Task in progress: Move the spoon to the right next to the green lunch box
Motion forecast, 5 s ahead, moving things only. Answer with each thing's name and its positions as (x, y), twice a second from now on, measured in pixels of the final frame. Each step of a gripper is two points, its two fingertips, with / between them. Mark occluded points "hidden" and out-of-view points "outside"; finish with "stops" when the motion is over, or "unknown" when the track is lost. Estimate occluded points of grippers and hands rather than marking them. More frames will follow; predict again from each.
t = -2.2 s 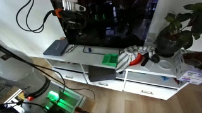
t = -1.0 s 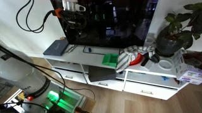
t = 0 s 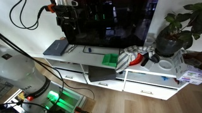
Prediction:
gripper: (75, 32)/(65, 32) (64, 30)/(55, 30) (64, 30)/(55, 31) (63, 31)/(54, 31) (61, 35)/(55, 35) (65, 39)/(59, 38) (66, 41)/(60, 39) (67, 41)/(61, 39) (67, 44)/(62, 42) (68, 46)/(63, 45) (68, 47)/(63, 46)

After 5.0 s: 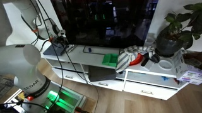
metal spoon: (73, 49) (73, 49) (73, 49) (73, 49) (73, 49) (73, 49) (72, 49) (71, 49) (71, 52) (73, 55) (76, 56)
gripper: (68, 47)/(63, 46) (69, 49)/(64, 48) (70, 49)/(65, 48) (70, 49)/(67, 48) (70, 50)/(68, 49) (70, 50)/(69, 49) (69, 50)/(69, 50) (69, 50)/(68, 50) (70, 52)/(70, 52) (73, 55)/(72, 55) (76, 57)/(76, 57)

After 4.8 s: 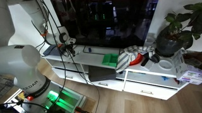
metal spoon: (74, 56) (79, 57) (78, 56) (84, 58) (93, 58) (96, 55) (96, 55) (97, 55) (98, 56) (99, 58) (99, 58)
gripper: (74, 56)/(74, 56) (79, 57)/(78, 57) (78, 57)/(78, 57) (83, 58)/(83, 58) (93, 59)/(92, 59) (96, 56)/(96, 56) (96, 56)/(96, 56) (96, 56)/(96, 55) (98, 58)/(97, 58) (99, 59)/(98, 59) (100, 59)/(99, 58)

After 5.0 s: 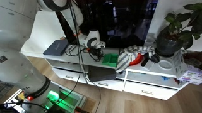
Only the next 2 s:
gripper: (100, 59)/(99, 58) (101, 60)/(98, 57) (99, 58)/(94, 54) (96, 56)/(90, 53) (87, 52)/(79, 51)

